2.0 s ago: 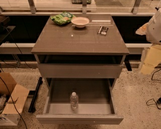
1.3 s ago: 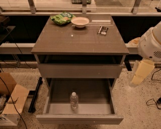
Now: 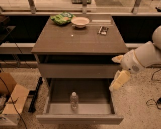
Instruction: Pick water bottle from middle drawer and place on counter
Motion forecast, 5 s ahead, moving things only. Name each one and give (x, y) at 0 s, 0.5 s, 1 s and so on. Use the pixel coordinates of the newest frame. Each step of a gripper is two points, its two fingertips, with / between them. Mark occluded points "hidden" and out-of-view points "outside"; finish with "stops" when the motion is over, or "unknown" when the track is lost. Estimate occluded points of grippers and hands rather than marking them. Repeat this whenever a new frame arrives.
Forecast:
clear plastic water bottle: (74, 101) (74, 101) (74, 101) (74, 101) (74, 101) (74, 101) (74, 101) (74, 101) (74, 102) (75, 100) (81, 92)
robot gripper with yellow fingers: (112, 59)/(111, 90) (104, 71)/(103, 100) (97, 77)/(95, 105) (91, 82)/(88, 107) (86, 84)/(81, 108) (81, 86)/(75, 107) (78, 87)/(71, 107) (76, 90)/(69, 106) (73, 93)/(68, 103) (71, 93)/(68, 99) (77, 84)/(75, 89)

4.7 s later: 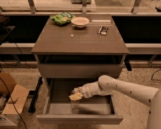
clear plastic water bottle: (75, 99) (86, 85) (102, 67) (111, 39) (114, 27) (113, 24) (104, 23) (92, 28) (86, 29) (83, 30) (83, 31)
robot gripper with yellow fingers: (72, 91)/(69, 97) (82, 77)/(80, 84) (97, 58)/(96, 66) (106, 28)/(104, 39) (108, 16)/(106, 28) (108, 12)/(105, 24) (98, 14)/(96, 26) (87, 19)/(84, 30) (81, 22)/(78, 32) (79, 23)/(77, 34) (81, 22)/(78, 38)

